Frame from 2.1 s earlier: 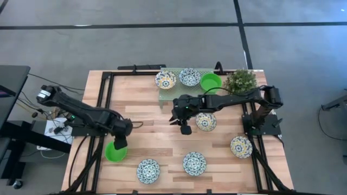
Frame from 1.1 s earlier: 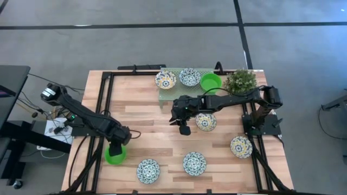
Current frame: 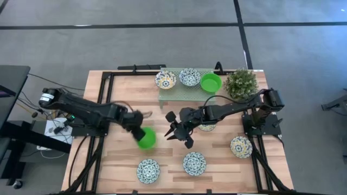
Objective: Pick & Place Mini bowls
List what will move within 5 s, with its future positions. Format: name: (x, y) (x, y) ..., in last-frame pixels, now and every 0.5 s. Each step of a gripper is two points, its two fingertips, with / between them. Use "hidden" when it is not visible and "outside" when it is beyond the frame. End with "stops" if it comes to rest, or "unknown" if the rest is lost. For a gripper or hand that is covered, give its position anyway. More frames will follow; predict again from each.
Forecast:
green plastic bowl: (145, 138) (151, 126) (157, 118) (161, 117) (165, 117) (169, 117) (176, 116) (196, 99) (213, 79) stops
robot's left gripper: (141, 131)/(141, 131) (147, 114)/(147, 114) (150, 113)/(150, 113) (155, 112)/(155, 112) (163, 114)/(164, 114) (165, 112)/(166, 113) (159, 115)/(160, 118) (148, 116)/(148, 119) stops
robot's right gripper: (167, 140)/(165, 137) (167, 136)/(163, 129) (166, 127)/(162, 120) (170, 126)/(166, 121) (175, 125)/(173, 124) (177, 125)/(177, 125) (178, 128)/(178, 128) (196, 106)/(196, 106) (210, 87)/(210, 87) stops

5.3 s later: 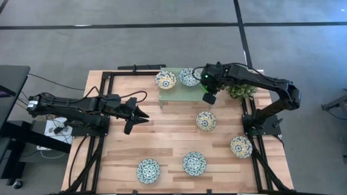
yellow and blue patterned bowl: (206, 121) (206, 121) (206, 121) (206, 121) (206, 121) (206, 121) (200, 123) (191, 125) (182, 128) (170, 129) (168, 127)
robot's left gripper: (149, 117)/(149, 121) (149, 117)/(149, 120) (150, 116)/(149, 119) (150, 116)/(149, 119) (150, 116)/(149, 120) (150, 116)/(149, 120) (150, 116)/(149, 120) (150, 116)/(149, 120) (159, 126)/(157, 130) (163, 131)/(161, 134) (162, 132)/(161, 133)
robot's right gripper: (208, 89)/(208, 89) (207, 88)/(208, 86) (204, 87)/(205, 84) (200, 91)/(201, 88) (205, 114)/(205, 111) (204, 129)/(205, 127) (204, 131)/(204, 129) (203, 131)/(203, 130) (184, 138)/(184, 138) (176, 139)/(176, 138) (174, 136)/(174, 135)

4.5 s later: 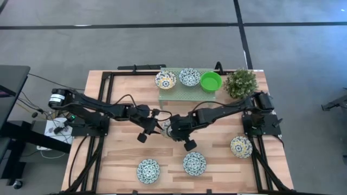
yellow and blue patterned bowl: (170, 129) (168, 127) (165, 123) (160, 112) (162, 83) (164, 77) stops
robot's left gripper: (163, 131)/(161, 134) (162, 132)/(161, 133) (162, 135)/(162, 135) (156, 125)/(156, 125) (159, 89)/(159, 89) (159, 87)/(159, 87) (161, 87)/(160, 87) (161, 85)/(161, 87) (164, 83)/(162, 88) (161, 80)/(160, 88) (152, 114)/(151, 121)
robot's right gripper: (176, 139)/(176, 138) (174, 136)/(174, 135) (171, 133)/(169, 128) (190, 132)/(189, 127) (195, 134)/(194, 130) (195, 135)/(194, 130) (194, 134)/(193, 129) (194, 132)/(193, 128) (193, 129)/(193, 125) (192, 129)/(191, 124) (192, 138)/(191, 133)

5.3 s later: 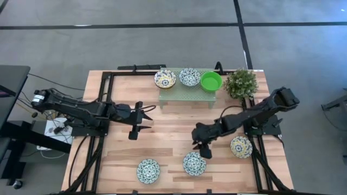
teal patterned bowl: (195, 164) (195, 164) (194, 162) (188, 145) (182, 104) (190, 71) (189, 75) (189, 77) stops
robot's right gripper: (193, 149)/(193, 145) (193, 154)/(193, 150) (191, 154)/(191, 154) (189, 138)/(189, 138) (184, 92)/(184, 92) (197, 62)/(197, 62) (193, 68)/(193, 68) (193, 70)/(194, 69) (193, 72)/(194, 71) (199, 76)/(199, 75) (203, 112)/(203, 110)

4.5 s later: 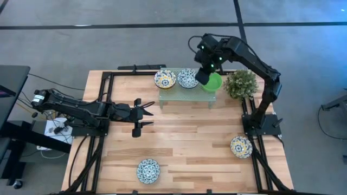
robot's left gripper: (154, 116)/(153, 122) (152, 124)/(151, 131) (153, 123)/(153, 130) (154, 122)/(153, 129) (154, 122)/(153, 129) (155, 121)/(154, 128) stops
robot's right gripper: (199, 76)/(199, 75) (203, 112)/(203, 110) (227, 134)/(227, 133) (235, 134)/(235, 132) (235, 137)/(235, 135) (237, 135)/(237, 133) (245, 136)/(245, 134) (245, 138)/(246, 136) (240, 140)/(241, 135) (238, 139)/(239, 134) (237, 139)/(238, 135)

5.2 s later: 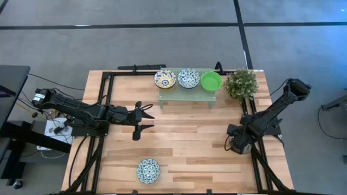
yellow and blue patterned bowl: (241, 144) (241, 146) (238, 145) (218, 131) (199, 118) (176, 87) (168, 77) (167, 76) (166, 77) stops
robot's right gripper: (236, 139)/(237, 135) (235, 139)/(236, 136) (236, 139)/(238, 134) (237, 140)/(237, 140) (205, 117)/(205, 117) (185, 77)/(185, 77) (174, 68)/(174, 68) (175, 70)/(175, 70) (171, 70)/(172, 70) stops

